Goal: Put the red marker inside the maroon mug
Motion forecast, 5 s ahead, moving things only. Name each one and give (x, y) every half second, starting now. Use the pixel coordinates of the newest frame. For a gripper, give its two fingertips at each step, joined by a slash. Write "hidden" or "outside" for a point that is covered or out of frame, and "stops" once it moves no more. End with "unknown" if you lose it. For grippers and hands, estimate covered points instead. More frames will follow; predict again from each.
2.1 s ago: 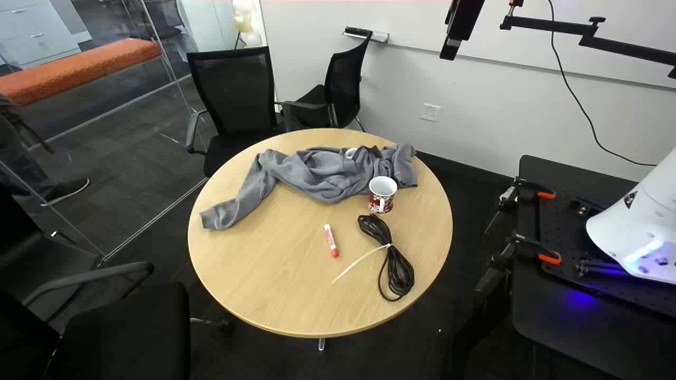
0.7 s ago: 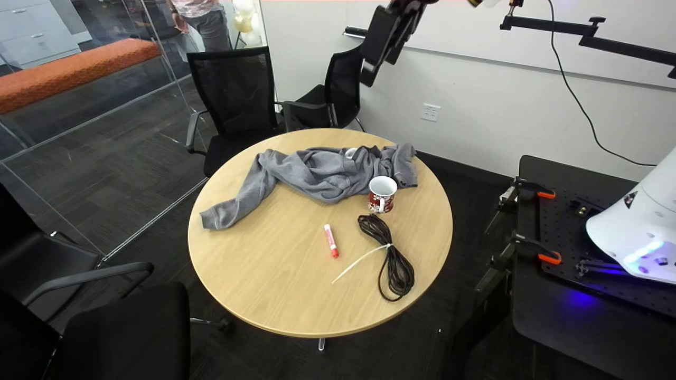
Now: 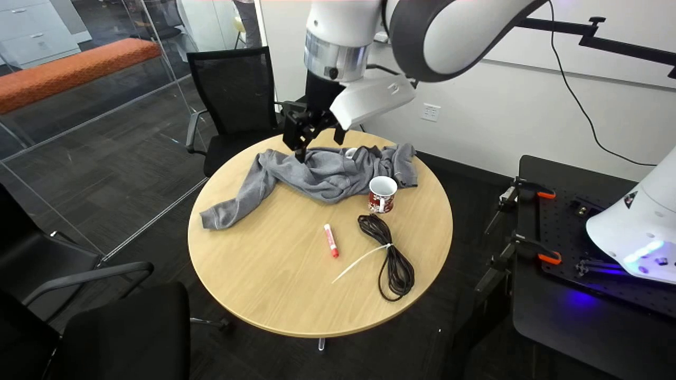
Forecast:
gripper: (335, 142)/(300, 158) (321, 180)/(287, 191) (338, 210)/(308, 220) (346, 219)/(317, 229) (346, 220)/(317, 229) (343, 222)/(314, 230) (343, 228)/(315, 234) (346, 229)/(319, 234) (342, 230)/(316, 235) (339, 234)/(313, 239) (335, 238)/(318, 242)

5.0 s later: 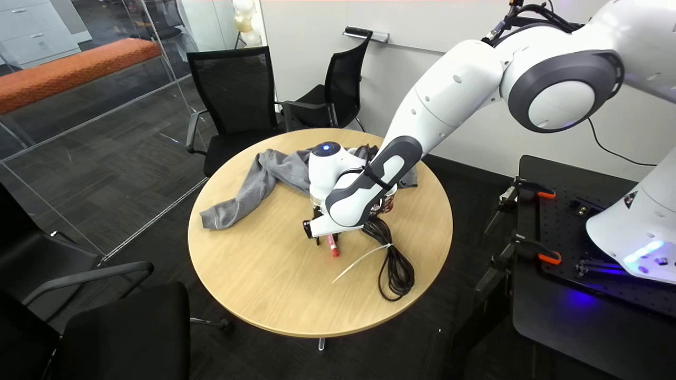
red marker: (331, 241) (324, 242) (323, 238) (335, 219) (360, 190) (382, 164) (382, 164) (380, 163) (377, 161) (377, 159) (386, 159)
gripper: (335, 238)/(318, 242) (328, 239)/(322, 240) (321, 237)/(315, 238) (332, 219)/(326, 222) (357, 186)/(353, 191) (380, 163)/(378, 167) (381, 163)/(379, 167) (373, 165)/(368, 169) (375, 159)/(369, 162) (379, 154)/(372, 154) (393, 150)/(388, 150)

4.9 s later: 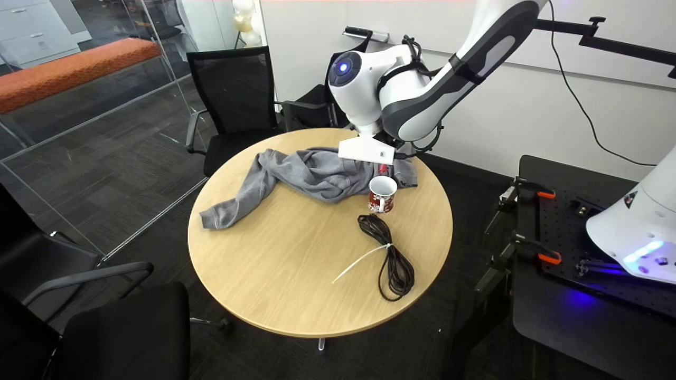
red marker: (384, 159) (396, 157) (391, 164) (382, 175) (384, 180) (385, 185) (385, 190) stops
gripper: (391, 151)/(385, 150) (403, 148)/(398, 146) (400, 149)/(394, 148) (393, 153)/(388, 151) (398, 157)/(392, 155) (396, 164)/(391, 162) (393, 169)/(388, 167) (393, 171)/(384, 168) (397, 172)/(375, 164) (399, 159)/(377, 147) (404, 133)/(380, 119)

